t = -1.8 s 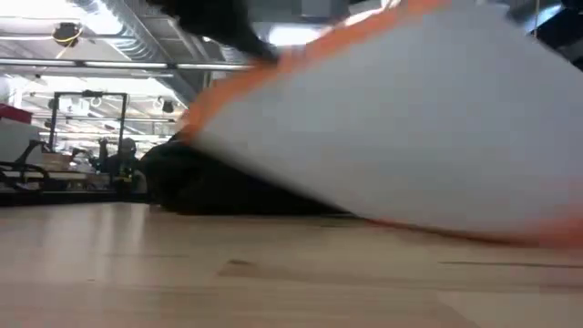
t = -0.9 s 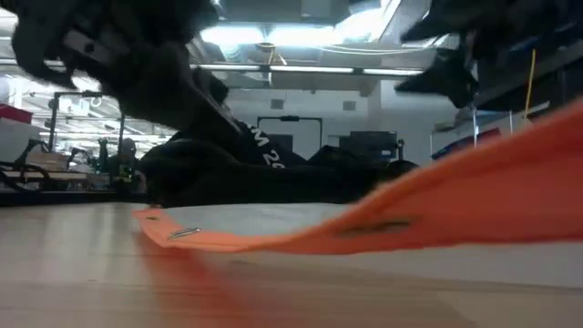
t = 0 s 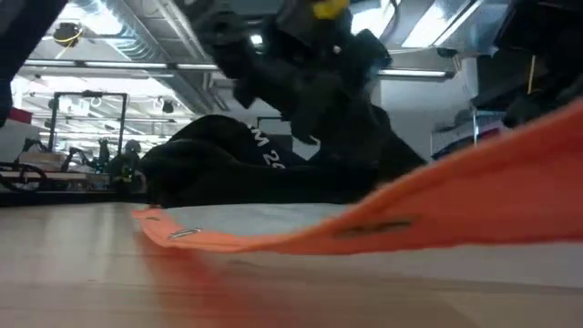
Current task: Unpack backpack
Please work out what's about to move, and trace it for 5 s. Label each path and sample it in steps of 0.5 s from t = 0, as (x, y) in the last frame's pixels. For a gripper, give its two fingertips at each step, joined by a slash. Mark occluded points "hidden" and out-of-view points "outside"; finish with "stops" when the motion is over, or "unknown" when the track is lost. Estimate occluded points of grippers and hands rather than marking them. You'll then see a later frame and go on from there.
white mesh pouch with orange trim: (392, 210) (392, 210) (392, 210) (394, 212) (389, 223) (384, 233) (383, 237) (388, 234) (391, 231) (392, 230) (394, 237)
left gripper: (414, 187)/(430, 169) (383, 208)/(414, 191) (364, 217)/(401, 205) (360, 219)/(396, 210) (377, 219)/(403, 210) (394, 219)/(409, 211) (411, 210)/(418, 204) (416, 207)/(423, 199) (416, 192)/(425, 182) (413, 188)/(428, 175) (408, 188)/(425, 173)
right gripper: (501, 128)/(496, 114) (513, 126)/(515, 114) (504, 128)/(506, 111) (506, 126)/(507, 109) (505, 139)/(510, 117) (504, 153)/(512, 125) (494, 164)/(504, 131) (462, 164)/(469, 148) (438, 174)/(443, 159) (440, 183)/(435, 169) (440, 180)/(435, 165)

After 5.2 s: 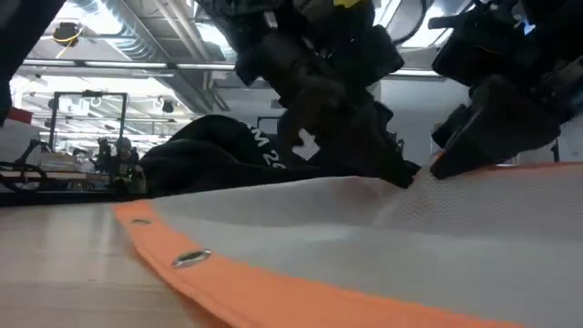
white mesh pouch with orange trim: (396, 241) (383, 228) (383, 210) (383, 196) (264, 219) (245, 159) (273, 128) (290, 140) (306, 152) (310, 155) (358, 165)
small pink box: hidden hidden hidden hidden (570, 214) (570, 214) (570, 214) (570, 214) (570, 214) (517, 167) hidden
left gripper: (406, 188)/(422, 170) (373, 138)/(381, 130) (390, 110)/(395, 91) (386, 99)/(395, 69) (249, 119)/(264, 114) (265, 87)/(276, 83) (298, 42)/(307, 36) (307, 55)/(315, 47) (316, 68)/(323, 59) (318, 71)/(324, 62) (344, 60)/(349, 51)
right gripper: (435, 176)/(433, 159) (414, 160)/(421, 150) (403, 105)/(408, 96) (405, 78)/(408, 70) (405, 70)/(430, 39) (460, 123)/(469, 99) (538, 168)/(522, 145) (558, 190)/(540, 168) (577, 212)/(557, 191) (527, 164)/(506, 150) outside

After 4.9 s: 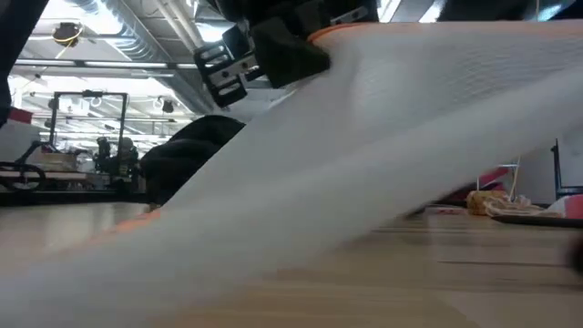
white mesh pouch with orange trim: (337, 159) (424, 181) (428, 182) (433, 182) (435, 177) (437, 174) (437, 178) (434, 178) (428, 182) stops
small pink box: hidden (390, 9) (425, 42) (412, 146) (391, 179) (371, 207) (355, 216) (352, 218) (346, 217) stops
left gripper: (329, 64)/(335, 55) (389, 47)/(393, 39) (399, 51)/(402, 42) (402, 45)/(406, 37) (400, 44)/(404, 36) (398, 42)/(401, 34) (395, 36)/(398, 28) (391, 38)/(395, 30) (387, 43)/(391, 35) stops

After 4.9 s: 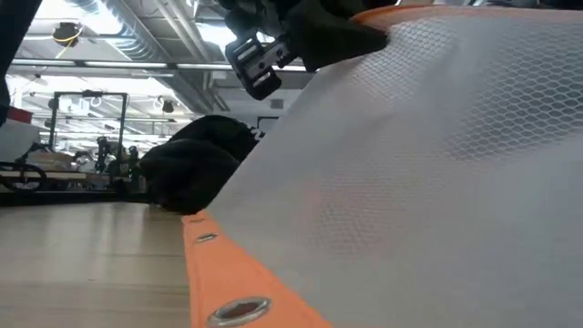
white mesh pouch with orange trim: (428, 182) (428, 182) (428, 182) (432, 179) (458, 145) (468, 129) (471, 120) (475, 113) (480, 109) (488, 111) (494, 120)
small pink box: (346, 217) (346, 217) (346, 217) (348, 215) (394, 202) (407, 191) (410, 182) (415, 175) (430, 172) (432, 179) (450, 190)
large pink item: hidden hidden (466, 36) hidden (501, 5) (483, 5) (460, 5) (445, 5) (435, 6) (434, 31) (462, 116)
left gripper: (387, 43)/(391, 35) (387, 43)/(391, 35) (389, 50)/(392, 41) (396, 42)/(400, 33) (428, 14)/(432, 7) outside outside outside outside outside outside

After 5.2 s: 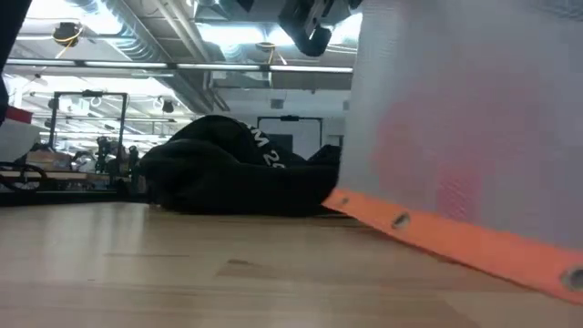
white mesh pouch with orange trim: (496, 123) (474, 141) (474, 146) (469, 150) stops
small pink box: (457, 195) (410, 219) (403, 220) (375, 218) (375, 218) (375, 218) (375, 218) (375, 218) (383, 219) (385, 219) (391, 219)
large pink item: (474, 150) (460, 173) (460, 178) (455, 182) stops

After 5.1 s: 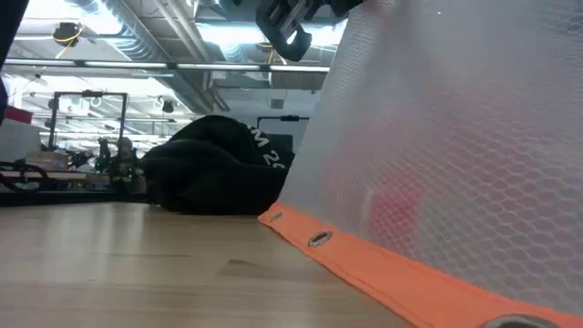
white mesh pouch with orange trim: (465, 150) (465, 150) (465, 150) (460, 150) (451, 155) (442, 159) stops
small pink box: (393, 219) (393, 219) (393, 219) (396, 220) (417, 227) (437, 234) (435, 235) (433, 237) (431, 238) (431, 238) (432, 232)
large pink item: (455, 182) (455, 182) (455, 182) (442, 187) (421, 203) (401, 219) stops
green item: hidden hidden hidden hidden hidden hidden hidden hidden (528, 32) (533, 44) (537, 32)

